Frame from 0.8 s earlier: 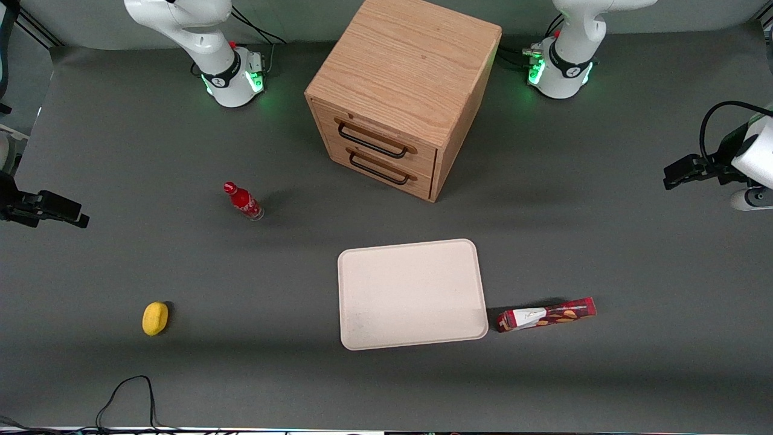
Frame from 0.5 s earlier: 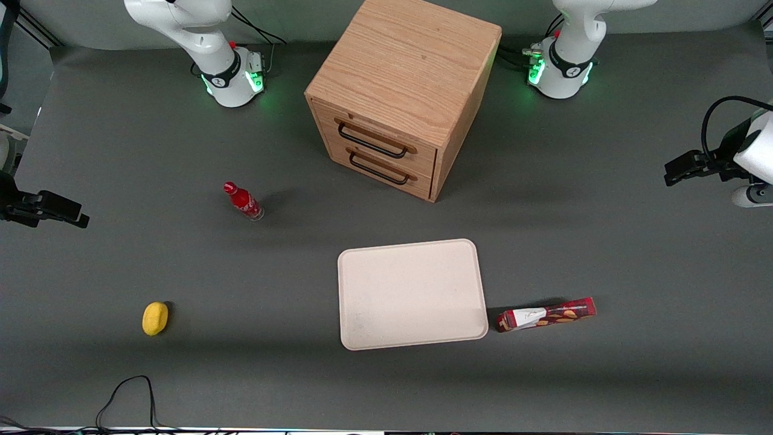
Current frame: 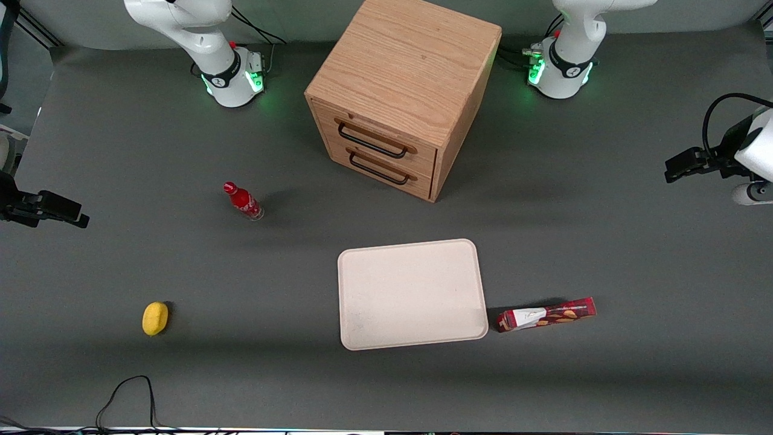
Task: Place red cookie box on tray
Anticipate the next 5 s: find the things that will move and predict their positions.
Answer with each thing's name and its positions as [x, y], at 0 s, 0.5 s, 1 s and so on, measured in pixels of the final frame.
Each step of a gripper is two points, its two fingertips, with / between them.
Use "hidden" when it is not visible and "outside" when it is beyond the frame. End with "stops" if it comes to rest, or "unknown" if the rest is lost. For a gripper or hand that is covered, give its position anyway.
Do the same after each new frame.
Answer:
red cookie box: [547, 315] [547, 315] [547, 315] [547, 315] [547, 315] [547, 315] [547, 315] [547, 315] [546, 313] [555, 302] [582, 272]
gripper: [668, 178]/[719, 174] [633, 163]/[685, 170] [563, 156]/[603, 190] [590, 175]/[609, 222] [571, 231]/[581, 275] [553, 268]/[560, 307] [544, 283]/[551, 320] [540, 288]/[547, 323] [546, 305]/[549, 315] [552, 307]/[552, 309] [602, 261]/[603, 263]

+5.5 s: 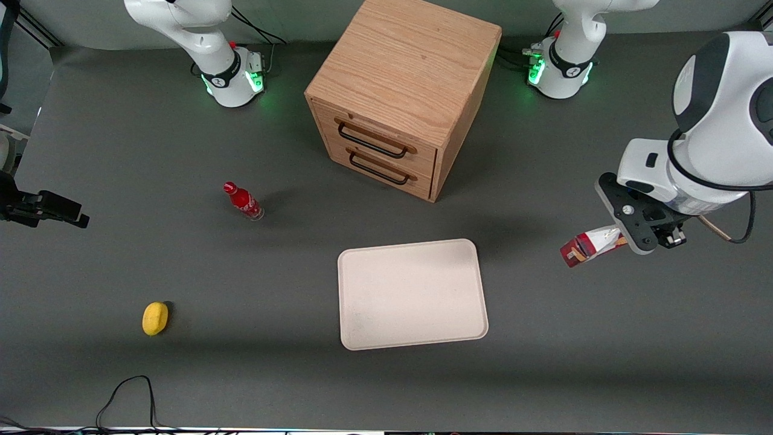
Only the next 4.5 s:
red cookie box: [615, 237] [557, 241] [504, 266] [460, 285] stops
gripper: [629, 226]/[629, 227] [559, 229]/[560, 230] [487, 276]/[488, 276] [457, 283]/[458, 283] [457, 284]/[458, 284] [457, 284]/[459, 284] [449, 285]/[468, 283] [471, 275]/[511, 270] [566, 218]/[611, 212] [655, 188]/[703, 185]

